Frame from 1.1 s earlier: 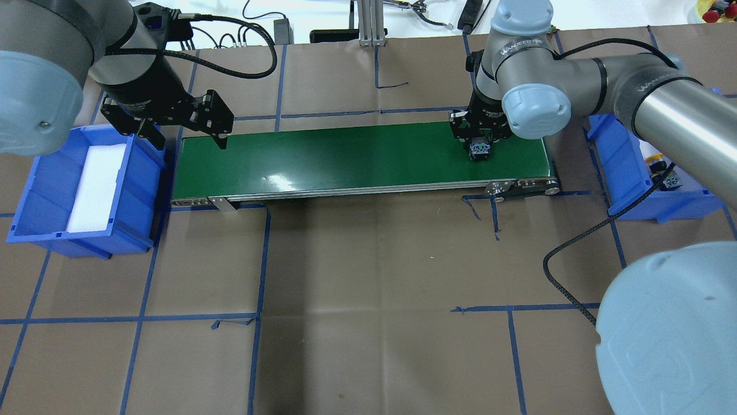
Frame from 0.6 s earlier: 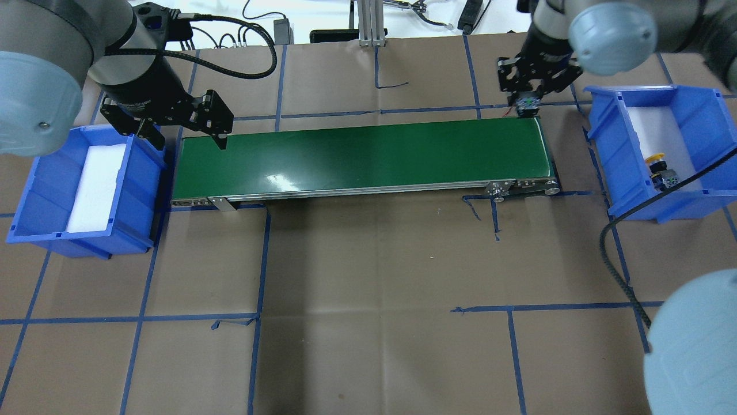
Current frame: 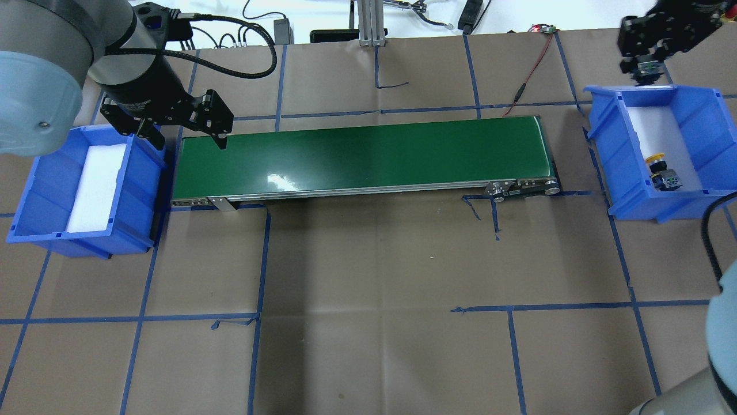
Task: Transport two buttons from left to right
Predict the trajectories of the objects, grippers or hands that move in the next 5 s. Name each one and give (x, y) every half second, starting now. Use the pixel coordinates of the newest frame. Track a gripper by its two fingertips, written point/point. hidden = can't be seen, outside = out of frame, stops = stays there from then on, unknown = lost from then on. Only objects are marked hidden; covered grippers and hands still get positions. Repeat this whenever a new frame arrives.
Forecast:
red-capped black push button: (646, 70) (677, 102) (676, 120) (653, 127) (646, 129) stops
robot's right gripper: (672, 72)/(696, 70) (687, 100)/(708, 95) (664, 118)/(684, 115) (643, 125)/(662, 122) (635, 127)/(654, 124) (637, 119)/(665, 114) (649, 93)/(694, 84) (605, 84)/(657, 78) (492, 102)/(550, 100) (480, 121)/(540, 119) (480, 121)/(539, 120)

